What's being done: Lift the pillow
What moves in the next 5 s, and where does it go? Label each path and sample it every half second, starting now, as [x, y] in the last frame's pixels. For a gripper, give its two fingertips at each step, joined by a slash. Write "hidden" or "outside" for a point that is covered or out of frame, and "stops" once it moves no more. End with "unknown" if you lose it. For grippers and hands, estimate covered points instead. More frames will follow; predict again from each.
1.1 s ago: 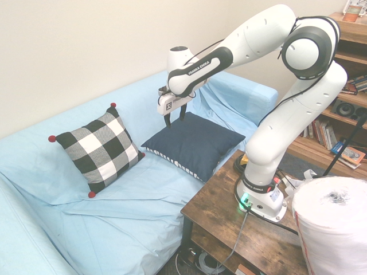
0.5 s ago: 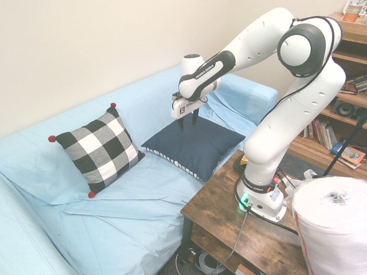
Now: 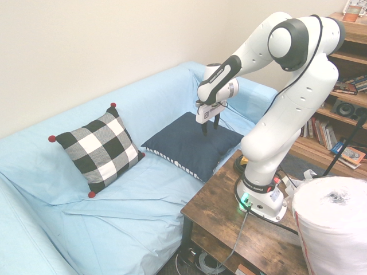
navy pillow with striped front: [193, 144] [193, 144] [193, 144] [192, 143] [189, 138] [179, 122] [165, 113] [156, 109] stops
robot gripper: [205, 136]/[216, 129] [218, 153]/[228, 145] [221, 161]/[231, 153] [217, 159]/[227, 151] [206, 145]/[217, 138] [187, 115]/[198, 110] [164, 96]/[175, 91] [147, 90]/[159, 84] [151, 97]/[163, 91] [160, 107]/[172, 102] [169, 117]/[181, 112]

